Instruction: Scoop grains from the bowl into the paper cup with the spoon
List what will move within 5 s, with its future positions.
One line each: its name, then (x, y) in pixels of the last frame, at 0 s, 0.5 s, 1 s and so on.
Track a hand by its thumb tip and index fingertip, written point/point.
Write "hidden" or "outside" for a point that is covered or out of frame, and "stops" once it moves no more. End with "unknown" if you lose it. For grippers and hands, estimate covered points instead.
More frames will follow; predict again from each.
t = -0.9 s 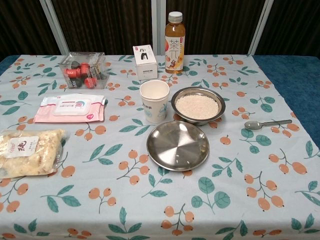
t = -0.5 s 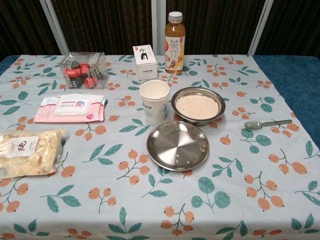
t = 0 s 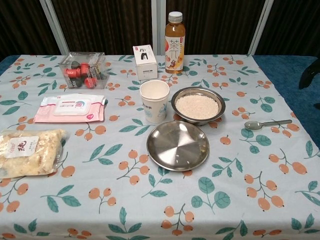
small gray spoon: (266, 124) (266, 124) (266, 124) (266, 125) (268, 120) (256, 96) (227, 89) (206, 94) (200, 96) (200, 96) (204, 88)
right robot hand: (314, 106)/(301, 88) (282, 127)/(274, 117) (278, 127)/(272, 119) (275, 127)/(270, 121) (277, 119)/(272, 115) (266, 93)/(261, 90) (236, 81)/(231, 79) (215, 83)/(209, 83) (208, 88)/(202, 87) (208, 91)/(202, 89) (215, 81)/(210, 79)

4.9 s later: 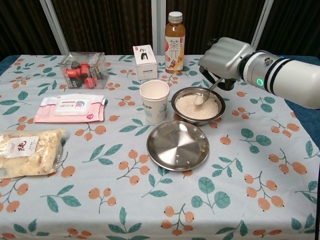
small gray spoon: (207, 92) (191, 73) (168, 73) (160, 69) (154, 71) (153, 69) (169, 74) (189, 119) (182, 145) (178, 146) (178, 146)
right robot hand: (218, 85)/(214, 83) (202, 67)/(197, 64) (179, 62)/(174, 60) (166, 59)/(160, 58) (161, 62)/(154, 61) (161, 58)/(154, 57) (183, 62)/(178, 59) (201, 115)/(195, 109) (194, 138)/(189, 133) (195, 136)/(182, 123) outside

